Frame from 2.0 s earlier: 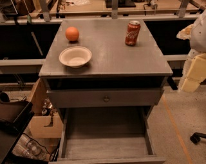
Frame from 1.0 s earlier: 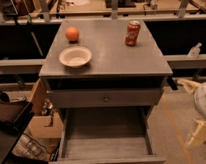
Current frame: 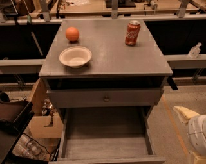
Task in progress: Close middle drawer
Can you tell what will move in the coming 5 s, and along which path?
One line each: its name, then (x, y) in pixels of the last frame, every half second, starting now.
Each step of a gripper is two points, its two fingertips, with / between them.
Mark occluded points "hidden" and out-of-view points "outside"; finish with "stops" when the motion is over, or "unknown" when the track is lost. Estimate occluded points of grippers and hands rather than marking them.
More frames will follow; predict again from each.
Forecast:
gray wooden drawer with round knob: (106, 136) (106, 136) (106, 136) (106, 136) (106, 136) (106, 136) (106, 135) (106, 134) (105, 133) (105, 132) (104, 129)
robot gripper with yellow fingers: (173, 108)/(190, 163) outside outside outside outside outside outside outside (140, 159)/(140, 163) (137, 157)/(137, 160) (133, 152)/(133, 156)

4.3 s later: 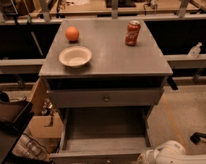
gray wooden drawer with round knob: (105, 133) (105, 130) (104, 127) (104, 120) (104, 117) (104, 117) (104, 116) (104, 114) (104, 112) stops
robot gripper with yellow fingers: (138, 158)/(138, 162) (134, 153)/(134, 157) (130, 149)/(130, 152) (124, 140)/(124, 144) (122, 137)/(122, 141) (120, 135)/(120, 138) (119, 131)/(119, 134) (120, 127)/(120, 130) (120, 124)/(120, 127) (121, 122)/(121, 125) (125, 123)/(125, 125)

